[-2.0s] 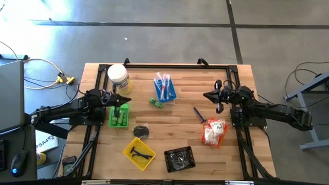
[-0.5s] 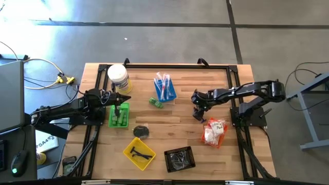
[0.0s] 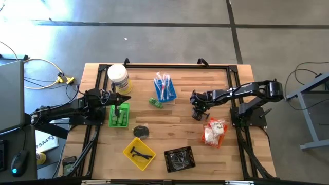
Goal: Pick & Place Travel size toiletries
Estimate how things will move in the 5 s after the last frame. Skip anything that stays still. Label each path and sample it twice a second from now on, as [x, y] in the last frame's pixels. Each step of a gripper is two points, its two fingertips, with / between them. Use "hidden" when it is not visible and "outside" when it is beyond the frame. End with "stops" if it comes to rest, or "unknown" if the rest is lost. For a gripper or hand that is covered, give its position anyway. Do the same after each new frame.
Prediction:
dark blue disposable razor: [202, 112] [193, 112] [174, 115] [158, 119] [156, 122] [155, 125] [155, 123] [156, 117] [153, 114] [141, 113] [142, 111]
robot's left gripper: [131, 97]/[131, 97] [131, 97]/[131, 97] [134, 102]/[134, 103] [146, 104]/[145, 109] [159, 110]/[156, 116] [163, 112]/[160, 118] [162, 118]/[159, 123] [162, 118]/[161, 119] [158, 115]/[158, 116] [147, 113]/[147, 114] [149, 111]/[148, 113]
robot's right gripper: [194, 111]/[195, 110] [183, 110]/[183, 110] [168, 118]/[168, 117] [156, 122]/[155, 122] [153, 127]/[152, 127] [153, 128]/[152, 127] [153, 126]/[152, 126] [152, 127]/[152, 127] [154, 131]/[154, 131] [151, 110]/[152, 109] [150, 114]/[150, 105]

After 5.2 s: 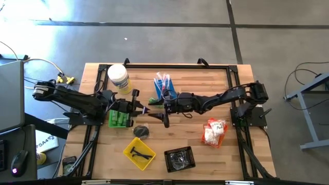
dark blue disposable razor: [143, 110] [145, 110] [145, 109] [146, 110] [144, 120] [134, 139] [138, 147] [140, 149] stops
robot's left gripper: [150, 111]/[149, 112] [152, 111]/[151, 112] [152, 111]/[152, 112] [146, 108]/[142, 120] [123, 102]/[123, 104] [116, 94]/[116, 94] [117, 95]/[117, 95] [117, 95]/[117, 95] [117, 95]/[117, 95] [118, 94]/[118, 94] [118, 91]/[118, 91]
robot's right gripper: [149, 114]/[149, 104] [146, 113]/[147, 104] [146, 110]/[146, 109] [147, 112]/[147, 111] [149, 125]/[149, 124] [135, 148]/[135, 147] [139, 152]/[140, 152] [138, 156]/[139, 153] [136, 152]/[137, 147] [151, 123]/[151, 122] [167, 99]/[167, 99]

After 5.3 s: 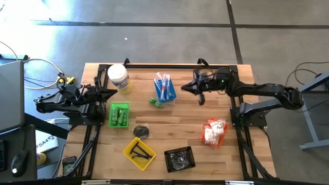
robot's left gripper: [118, 91]/[118, 91] [118, 88]/[118, 88] [117, 86]/[117, 86] [117, 85]/[117, 85] [116, 84]/[116, 84] [117, 86]/[117, 86] [126, 89]/[126, 89] [146, 93]/[146, 93] [152, 92]/[151, 100] [155, 95]/[153, 106] [158, 99]/[154, 109]
robot's right gripper: [180, 89]/[180, 89] [191, 86]/[191, 86] [198, 92]/[198, 91] [205, 98]/[205, 98] [207, 99]/[207, 98] [205, 102]/[205, 101] [206, 105]/[206, 105] stops

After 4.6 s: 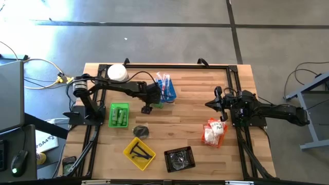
robot's left gripper: [156, 97]/[153, 108] [158, 99]/[154, 109] [156, 102]/[153, 111] [156, 104]/[154, 109] [154, 105]/[152, 110] [138, 102]/[136, 107] [123, 100]/[120, 104] [118, 107]/[113, 110] [121, 110]/[116, 111] [124, 110]/[117, 113] [120, 104]/[113, 109]

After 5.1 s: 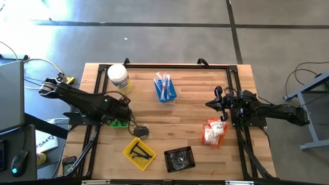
round black item in clear wrapper: [141, 132] [141, 132] [141, 132] [141, 132] [142, 131] [144, 131] [146, 131] [147, 131] stops
robot's left gripper: [123, 106]/[117, 112] [138, 105]/[138, 109] [137, 109]/[137, 109] [134, 119]/[134, 119] [134, 125]/[133, 131] [137, 125]/[134, 132] [143, 119]/[141, 126] [143, 121]/[140, 127] [140, 124]/[136, 130] [144, 121]/[141, 126] [144, 123]/[144, 123]

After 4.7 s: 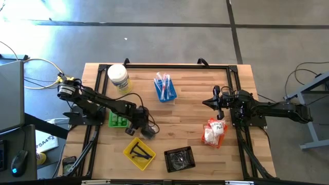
round black item in clear wrapper: [148, 132] [149, 133] [149, 133] [149, 133] [149, 133] [153, 130] [157, 128] [159, 127] [158, 125] [161, 118] [163, 117]
robot's left gripper: [144, 122]/[142, 125] [145, 122]/[145, 123] [147, 119]/[146, 121] [149, 126]/[146, 133] [149, 125]/[145, 133] [153, 122]/[149, 129] [155, 123]/[152, 126] [155, 124]/[154, 125] [156, 121]/[156, 121] [159, 115]/[159, 115] [160, 117]/[160, 117]
robot's right gripper: [202, 103]/[202, 102] [202, 103]/[202, 102] [202, 103]/[202, 102] [203, 103]/[203, 103] [203, 103]/[203, 103] [203, 103]/[203, 103] [203, 103]/[203, 103] [199, 103]/[199, 103] [182, 111]/[182, 111] [179, 110]/[179, 110] [179, 114]/[179, 107]

